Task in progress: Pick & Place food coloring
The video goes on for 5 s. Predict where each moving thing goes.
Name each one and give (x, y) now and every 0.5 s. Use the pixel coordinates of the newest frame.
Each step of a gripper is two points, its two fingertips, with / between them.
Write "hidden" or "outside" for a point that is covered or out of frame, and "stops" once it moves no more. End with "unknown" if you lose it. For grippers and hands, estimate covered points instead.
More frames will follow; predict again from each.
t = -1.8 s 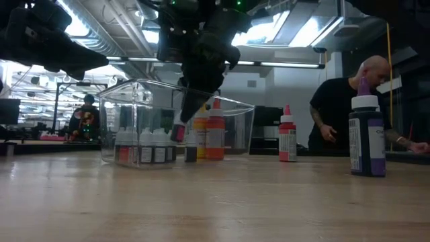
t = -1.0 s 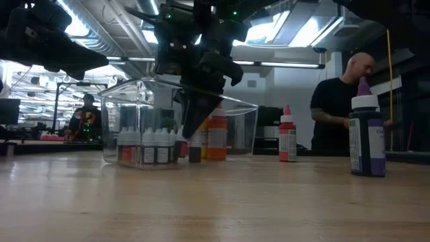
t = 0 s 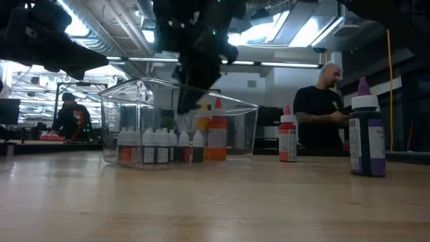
large pink food coloring bottle: (288, 136) (288, 136) (288, 136) (288, 136) (288, 136) (287, 136) (285, 128) (270, 78) (244, 68) (236, 90) (233, 113)
robot's right gripper: (183, 115)/(179, 116) (180, 73)/(186, 82) (230, 80)/(246, 83) (245, 93)/(263, 97) (275, 118)/(293, 120) (279, 135)/(295, 137) (284, 134)/(292, 135) (269, 75)/(275, 79) (239, 52)/(241, 59) (235, 83)/(238, 88) (230, 105)/(232, 108)

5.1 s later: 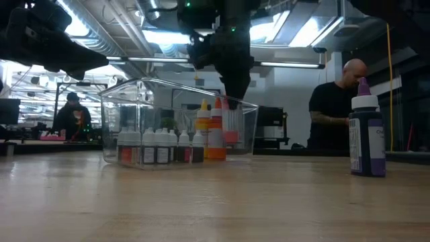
large pink food coloring bottle: (232, 117) (233, 129) (235, 132) stops
blue food coloring bottle: hidden hidden hidden hidden hidden hidden hidden hidden hidden (347, 112) (286, 73)
robot's right gripper: (231, 109)/(233, 112) (230, 122)/(232, 124) (231, 124)/(235, 127) (225, 79)/(239, 88) (220, 71)/(247, 76) (235, 85)/(261, 88) (307, 95)/(339, 96) (339, 128)/(379, 130) (351, 136)/(378, 137) (337, 114)/(355, 115) (288, 67)/(301, 70)

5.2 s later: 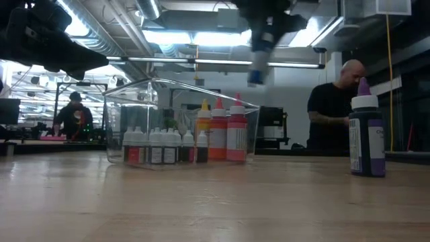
blue food coloring bottle: (261, 57) (219, 59) (204, 82) (199, 98) (200, 119) (200, 126) (199, 130) stops
robot's right gripper: (259, 54)/(270, 59) (204, 46)/(214, 53) (201, 71)/(205, 76) (198, 95)/(198, 97) (198, 113)/(196, 112) (201, 126)/(197, 124) (205, 109)/(200, 106) (210, 69)/(222, 74) (243, 58)/(268, 65) (308, 77)/(340, 85) (339, 112)/(375, 120)

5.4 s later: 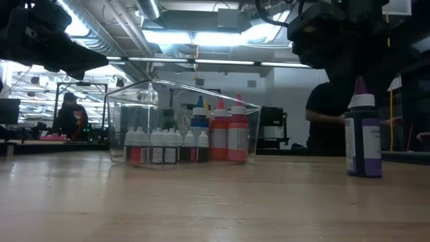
purple food coloring bottle: (363, 133) (313, 100) (264, 66) (224, 63) (220, 92) (218, 111) (217, 130) stops
robot's right gripper: (342, 113)/(369, 120) (328, 91)/(338, 97) (277, 40)/(282, 48) (229, 42)/(231, 50) (225, 76)/(225, 79) (221, 94)/(221, 95) (220, 113)/(219, 113) (219, 104)/(220, 105) (210, 74)/(218, 79) (165, 33)/(178, 49) (238, 34)/(246, 41)

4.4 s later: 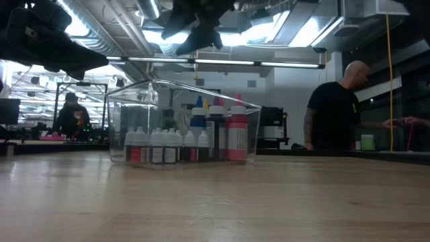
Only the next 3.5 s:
robot's right gripper: (162, 43)/(176, 57) (225, 38)/(234, 46) (274, 40)/(281, 44) (302, 63)/(310, 67) (319, 84)/(328, 88) (326, 99)/(336, 102) (327, 104)/(339, 106) (327, 104)/(339, 106)

